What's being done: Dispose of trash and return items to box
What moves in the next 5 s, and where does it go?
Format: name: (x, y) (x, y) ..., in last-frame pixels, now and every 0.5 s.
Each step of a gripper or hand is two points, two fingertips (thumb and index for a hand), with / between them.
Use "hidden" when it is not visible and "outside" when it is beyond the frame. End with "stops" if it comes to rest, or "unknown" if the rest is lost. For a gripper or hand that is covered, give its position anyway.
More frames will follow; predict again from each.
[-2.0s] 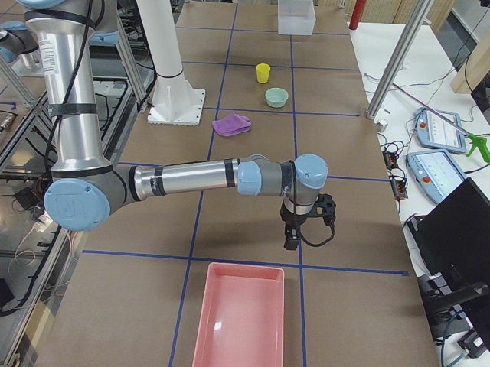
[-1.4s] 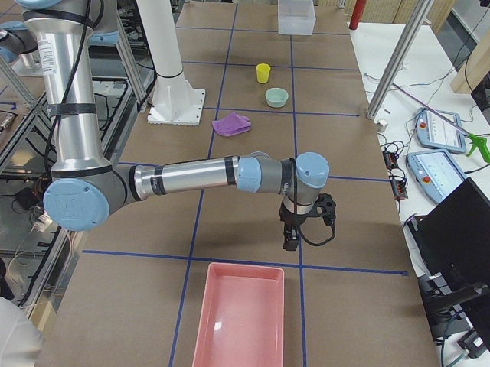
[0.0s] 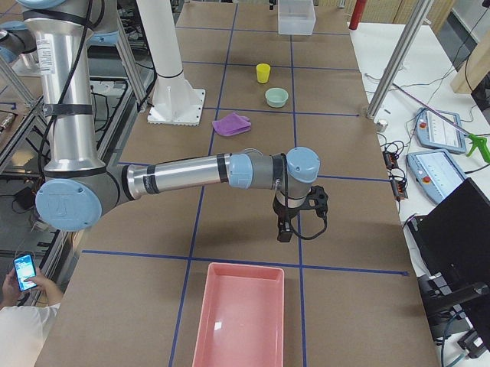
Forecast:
yellow cup: (263, 73) (263, 73) (263, 73) (263, 73) (263, 73) (268, 68) (273, 63) (284, 44) (300, 15) (308, 5) (312, 3)
smartphone: (25, 272) (22, 273) (18, 273) stops
hand on the left: (14, 269)/(18, 272) (10, 270)/(14, 274) (7, 271)/(11, 275) (5, 273)/(9, 277) (5, 276)/(8, 277) (7, 277)/(8, 276) (9, 278)/(7, 275) (9, 278)/(7, 274) (6, 278)/(7, 274) (5, 272)/(8, 275) (10, 274)/(8, 274)
hand on the right: (26, 280)/(37, 268) (24, 282)/(33, 268) (22, 284)/(30, 269) (21, 285)/(27, 269) (21, 286)/(27, 270) (21, 286)/(27, 270) (21, 286)/(27, 270) (21, 286)/(27, 270) (21, 287)/(27, 271) (19, 290)/(26, 271) (20, 286)/(27, 271)
robot's left gripper: (274, 10)/(271, 14) (272, 30)/(272, 34) (261, 54)/(262, 61) (260, 65)/(261, 74) (263, 72)/(263, 82) (262, 77)/(262, 83) (272, 68)/(272, 69) (287, 41)/(287, 41) (300, 15)/(300, 16) (308, 5)/(308, 5) (313, 1)/(312, 1)
robot's right gripper: (277, 213)/(280, 238) (275, 207)/(278, 231) (275, 202)/(279, 226) (275, 201)/(278, 225) (274, 201)/(278, 225) (274, 199)/(278, 223) (279, 181)/(280, 202) (268, 147)/(267, 165) (253, 113)/(249, 129) (238, 109)/(234, 122) (236, 113)/(233, 123)

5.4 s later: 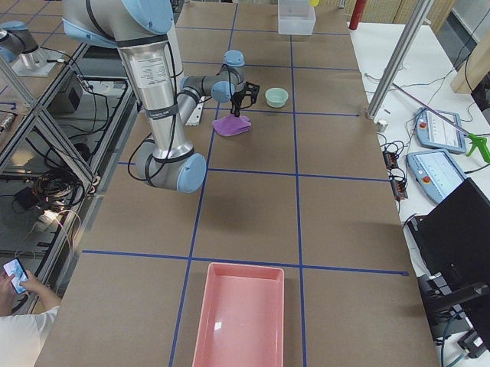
purple cloth: (231, 125) (240, 118) (246, 122) (249, 134) (252, 146) (248, 180) (242, 222) (237, 261) (232, 295) (228, 330) (225, 349)
yellow cup: (314, 1) (310, 2) (306, 7) (304, 15) (302, 22) stops
hand on the left: (14, 275)/(8, 273) (8, 276)/(7, 277) (6, 276)/(7, 279) (5, 274)/(8, 278) (4, 272)/(8, 278) (3, 273)/(7, 278) stops
robot's left gripper: outside outside (304, 9)/(304, 9) (301, 22)/(301, 22) (302, 22)/(301, 24) (306, 5)/(304, 13) outside/(307, 8) (305, 10)/(306, 17) (296, 41)/(299, 49) (287, 64)/(289, 73) (276, 79)/(277, 88)
robot's right gripper: (238, 116)/(237, 118) (244, 109)/(244, 110) (252, 105)/(252, 106) (255, 118)/(255, 118) (258, 131)/(258, 132) (258, 140)/(258, 141) (247, 188)/(247, 188) (252, 279)/(252, 280) (232, 339)/(232, 340) (227, 331)/(229, 355) (242, 306)/(245, 343)

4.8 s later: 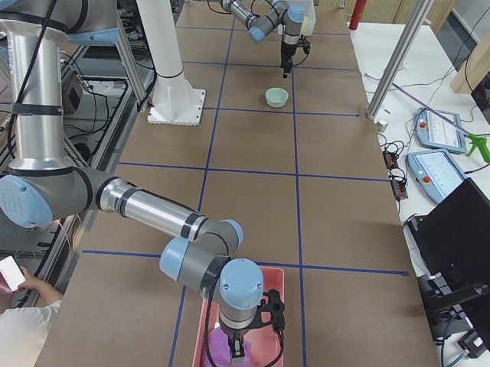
mint green bowl: (276, 97) (276, 97) (276, 97) (279, 95) (283, 76) (288, 46) (293, 15) (293, 3) (291, 8) (291, 13) (291, 15)
robot's left gripper: (279, 74)/(281, 83) (275, 85)/(276, 94) (275, 93)/(275, 97) (279, 90)/(279, 90) (293, 56)/(293, 56) (303, 19)/(303, 20) outside (292, 3)/(292, 3) (289, 8)/(289, 8) (290, 12)/(290, 12) (294, 7)/(294, 11)
robot's right gripper: (236, 314)/(239, 349) (245, 302)/(247, 338) (245, 301)/(248, 337) (251, 290)/(255, 325) (270, 238)/(272, 268) (276, 204)/(277, 230) stops

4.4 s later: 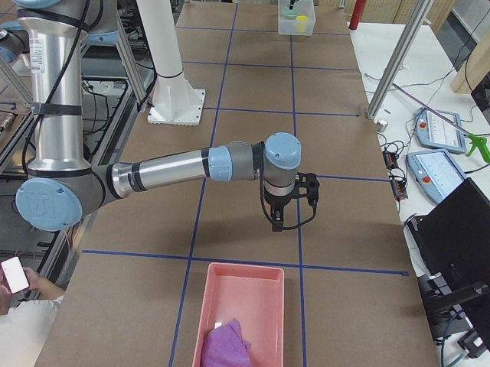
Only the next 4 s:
hand on the left: (2, 273)/(6, 278) (6, 274)/(6, 276) (9, 275)/(6, 275) (11, 276)/(5, 274) (9, 277)/(6, 274) (8, 277)/(6, 274) (6, 277)/(6, 274) (10, 276)/(5, 274) (14, 277)/(6, 273)
robot's left gripper: (290, 12)/(290, 12) (292, 10)/(292, 13) outside outside outside outside stops
robot's right gripper: (275, 202)/(276, 228) (275, 203)/(276, 228) (273, 204)/(273, 230) (267, 212)/(267, 238) (259, 218)/(258, 245) (254, 222)/(253, 248) (252, 222)/(251, 249) (252, 222)/(251, 249) (253, 217)/(253, 244)

